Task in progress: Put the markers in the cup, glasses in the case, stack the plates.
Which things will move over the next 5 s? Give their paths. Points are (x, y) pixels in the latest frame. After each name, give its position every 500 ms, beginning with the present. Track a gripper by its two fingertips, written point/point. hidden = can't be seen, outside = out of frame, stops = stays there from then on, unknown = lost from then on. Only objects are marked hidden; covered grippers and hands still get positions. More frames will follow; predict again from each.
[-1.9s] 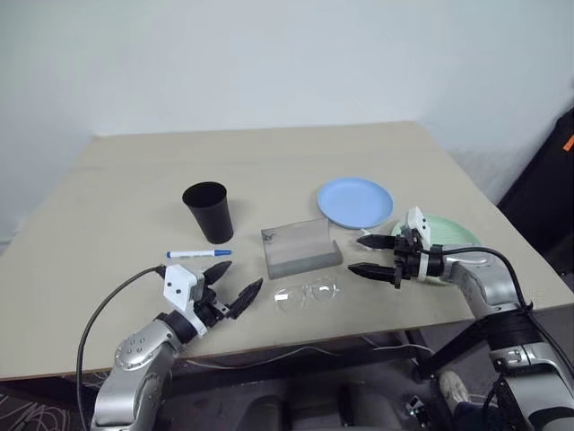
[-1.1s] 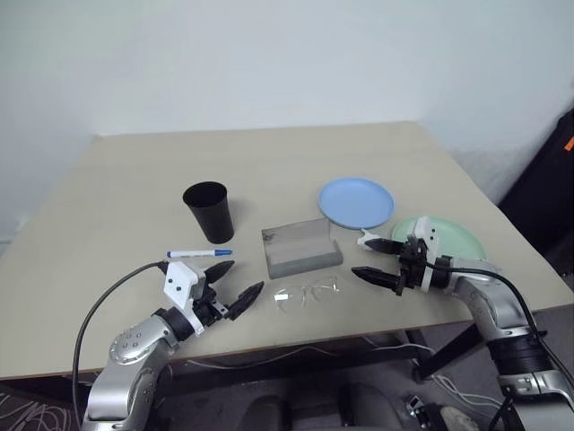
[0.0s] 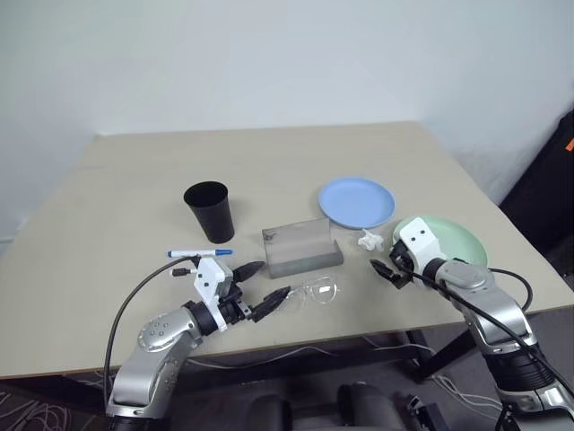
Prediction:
green plate: (439, 248) (439, 248) (440, 248) (445, 245) (455, 233) (394, 184) (362, 193) (357, 200) stops
left gripper: (265, 263)/(291, 287) (267, 262)/(292, 286) (267, 260)/(293, 284) (267, 259)/(293, 283) (267, 257)/(293, 281) (270, 250)/(296, 274) (268, 249)/(294, 273) (268, 246)/(294, 270) (271, 244)/(297, 269) stops
right gripper: (370, 260)/(396, 241) (381, 263)/(407, 243) (397, 264)/(413, 252) (411, 260)/(414, 255) (419, 250)/(423, 245) (370, 208)/(374, 204) (344, 213)/(350, 200) (344, 205)/(361, 180) (359, 243)/(378, 222) (353, 251)/(375, 226) (367, 237)/(374, 228)

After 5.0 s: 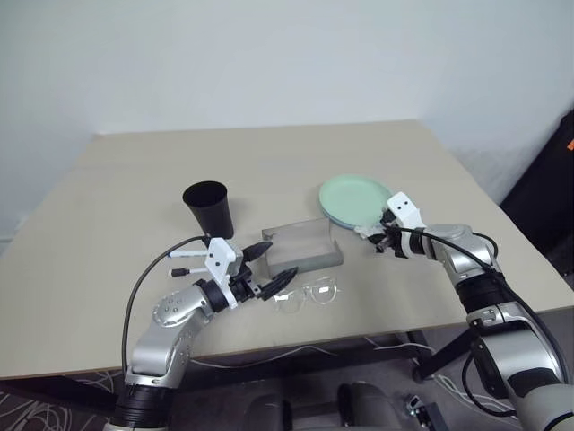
crumpled white tissue: (369, 232) (368, 192) (370, 210) stops
left gripper: (273, 242)/(298, 268) (273, 242)/(298, 268) (271, 241)/(297, 266) (274, 240)/(293, 271) (299, 259)/(298, 297) (307, 274)/(303, 302) (311, 280)/(305, 302) (310, 270)/(306, 292) (309, 272)/(305, 292) (309, 280)/(307, 293) (310, 284)/(308, 290)
right gripper: (367, 237)/(374, 228) (365, 198)/(374, 185) (356, 204)/(375, 185) (355, 237)/(370, 211) (352, 258)/(366, 232) (352, 259)/(368, 233) (352, 258)/(369, 233) (352, 257)/(369, 232) stops

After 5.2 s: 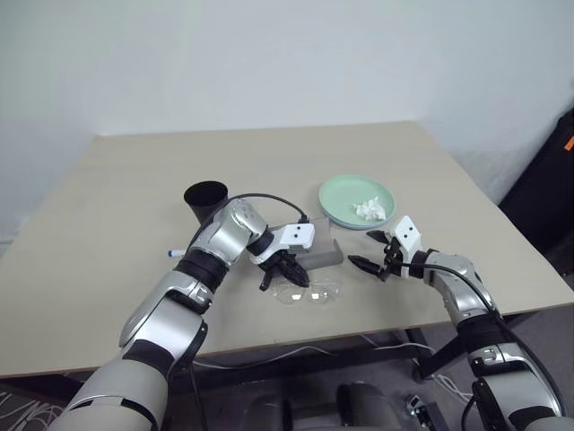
clear eyeglasses: (307, 291) (308, 273) (308, 228) (306, 242) (302, 251) (305, 254) (305, 255) (305, 255) (305, 255) (305, 255) hidden
gray glasses case: (301, 249) (301, 249) (301, 249) (301, 249) (302, 249) (302, 250) (302, 250) (302, 250) (302, 250) (304, 253) (307, 260)
left gripper: (309, 284)/(308, 287) (311, 266)/(310, 270) (309, 223)/(309, 226) (308, 236)/(307, 239) (303, 243)/(301, 250) (306, 233)/(304, 254) (313, 207)/(314, 225) (307, 200)/(307, 205) (287, 214)/(288, 217) (285, 228)/(285, 231) (286, 247)/(286, 251)
right gripper: (348, 257)/(366, 233) (349, 254)/(368, 230) (353, 248)/(372, 225) (352, 249)/(372, 227) (352, 251)/(372, 228) (350, 251)/(371, 228) (350, 251)/(370, 228) (349, 250)/(369, 227) (347, 246)/(366, 224) (345, 241)/(363, 216) (342, 242)/(360, 216)

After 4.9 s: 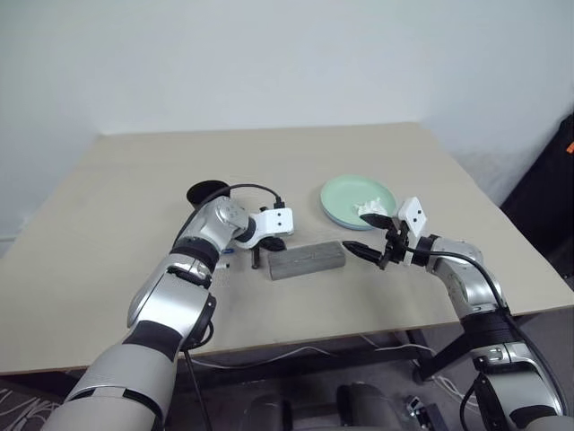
left gripper: (286, 246)/(286, 250) (266, 248)/(266, 252) (241, 250)/(241, 253) (235, 253)/(235, 256) (235, 255)/(235, 258) (222, 264)/(222, 267) (213, 263)/(212, 270) (201, 254)/(200, 279) (198, 249)/(197, 276) (199, 249)/(197, 275) (204, 251)/(202, 276)
right gripper: (342, 242)/(360, 216) (341, 242)/(358, 216) (339, 241)/(357, 215) (335, 242)/(352, 215) (334, 243)/(351, 215) (333, 246)/(349, 219) (332, 246)/(347, 219) (330, 246)/(345, 219) stops

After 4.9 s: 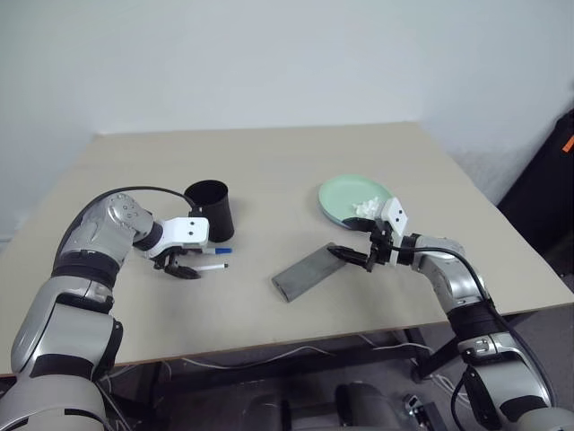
black-capped marker: (199, 268) (199, 268) (199, 268) (199, 268) (199, 268) (206, 272) (212, 275) (234, 266) (262, 216) (262, 188) (249, 161)
left gripper: (203, 251)/(201, 277) (207, 251)/(205, 276) (208, 254)/(204, 279) (207, 259)/(203, 283) (205, 264)/(199, 288) (212, 268)/(207, 285) (218, 272)/(215, 282) (238, 263)/(237, 269) (262, 212)/(265, 219) (260, 185)/(266, 190) (247, 159)/(253, 162)

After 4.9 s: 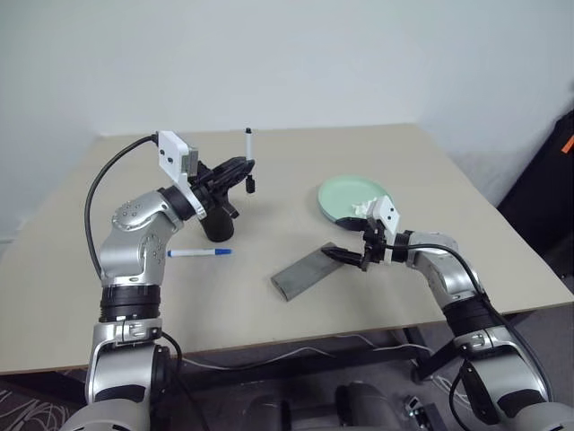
black-capped marker: (249, 162) (248, 160) (229, 153) (217, 154) (208, 162) (200, 169) hidden hidden hidden hidden hidden
left gripper: (248, 159)/(254, 163) (245, 157)/(252, 161) (226, 149)/(233, 152) (213, 151)/(220, 152) (204, 157)/(211, 159) (196, 164)/(203, 165) (190, 162)/(208, 165) (183, 158)/(215, 165) (179, 157)/(220, 166) (179, 157)/(221, 166) (168, 142)/(207, 160)

